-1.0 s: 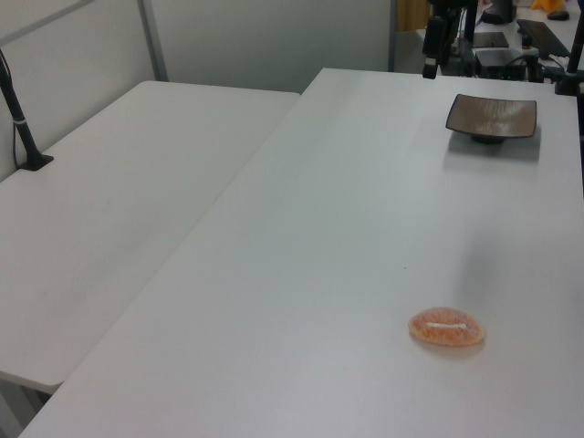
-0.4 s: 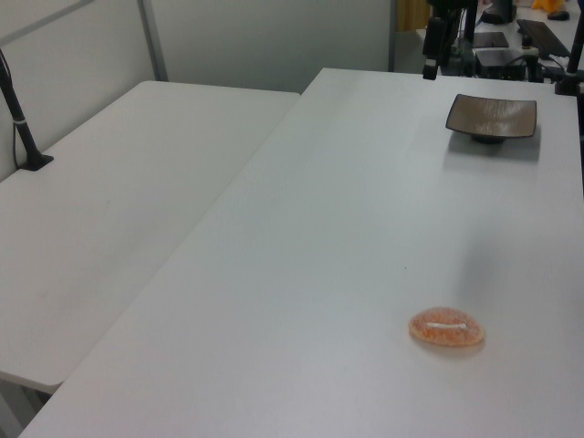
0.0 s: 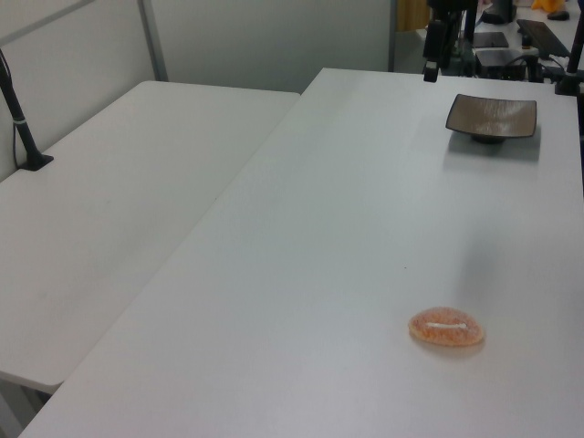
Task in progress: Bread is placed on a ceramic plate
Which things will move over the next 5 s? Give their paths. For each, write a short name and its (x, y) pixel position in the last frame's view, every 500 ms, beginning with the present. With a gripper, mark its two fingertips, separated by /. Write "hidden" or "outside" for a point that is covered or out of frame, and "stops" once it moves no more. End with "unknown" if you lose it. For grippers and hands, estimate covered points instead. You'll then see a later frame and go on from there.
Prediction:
oval bread roll: (446, 327) (446, 327) (446, 327) (446, 327) (446, 327) (446, 327) (446, 327) (446, 327) (446, 327) (438, 315) (431, 253)
gripper: (441, 70)/(430, 83) (441, 87)/(432, 102) (440, 118)/(439, 137) (457, 171)/(462, 197) (458, 247)/(459, 279) (449, 275)/(449, 309) (450, 303)/(449, 341) (451, 311)/(451, 350) (450, 322)/(449, 348) (444, 327)/(443, 335) (430, 264)/(428, 271)

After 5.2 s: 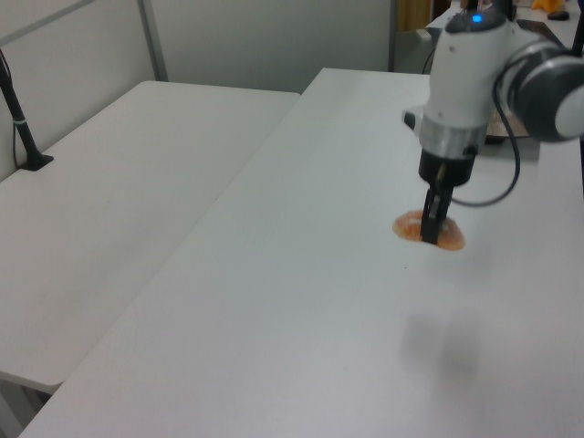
oval bread roll: (429, 230) (438, 158) (451, 89) (475, 65) (486, 74) (489, 101) (489, 114) (490, 118) stops
gripper: (431, 239)/(429, 246) (440, 161)/(439, 165) (449, 97)/(449, 100) (477, 75)/(476, 77) (490, 84)/(490, 87) (491, 107)/(491, 111) (492, 119)/(493, 127) (493, 111)/(495, 128) (490, 79)/(493, 93) (481, 42)/(479, 52) (470, 42)/(461, 53)

